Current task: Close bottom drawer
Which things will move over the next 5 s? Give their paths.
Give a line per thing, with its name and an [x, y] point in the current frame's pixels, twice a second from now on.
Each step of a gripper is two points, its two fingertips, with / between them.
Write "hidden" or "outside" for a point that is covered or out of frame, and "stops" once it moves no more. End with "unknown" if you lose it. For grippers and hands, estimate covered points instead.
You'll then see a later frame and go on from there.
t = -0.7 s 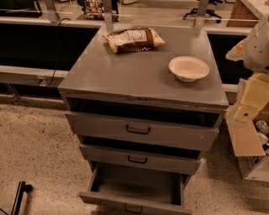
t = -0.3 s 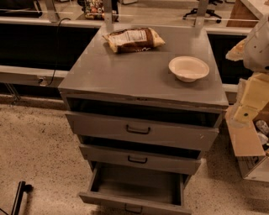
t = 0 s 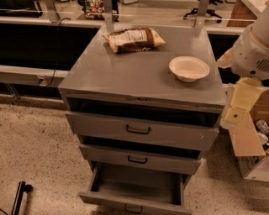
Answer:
robot gripper with yellow fingers: [217, 64]/[225, 127] [195, 96]/[202, 158] [187, 117]/[194, 178] [187, 131]/[193, 192] [182, 143]/[186, 201] [173, 153]/[176, 208] [164, 164]/[166, 213] [159, 167]/[165, 213] [155, 170]/[164, 213] [152, 178]/[162, 213] [153, 197]/[157, 213]

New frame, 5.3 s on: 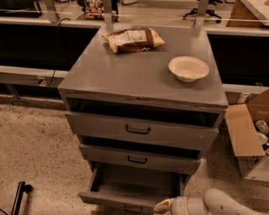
grey drawer with black handle: [136, 189] [136, 189] [136, 189] [136, 189] [136, 189] [136, 187] [137, 182] [138, 179] [139, 173] stops
robot gripper with yellow fingers: [154, 210]/[154, 213] [156, 213]/[156, 213] [156, 213]/[157, 213] [158, 213]/[159, 213] outside [155, 213]/[156, 213] [155, 211]/[156, 213] [152, 196]/[153, 199] [152, 186]/[153, 189] stops

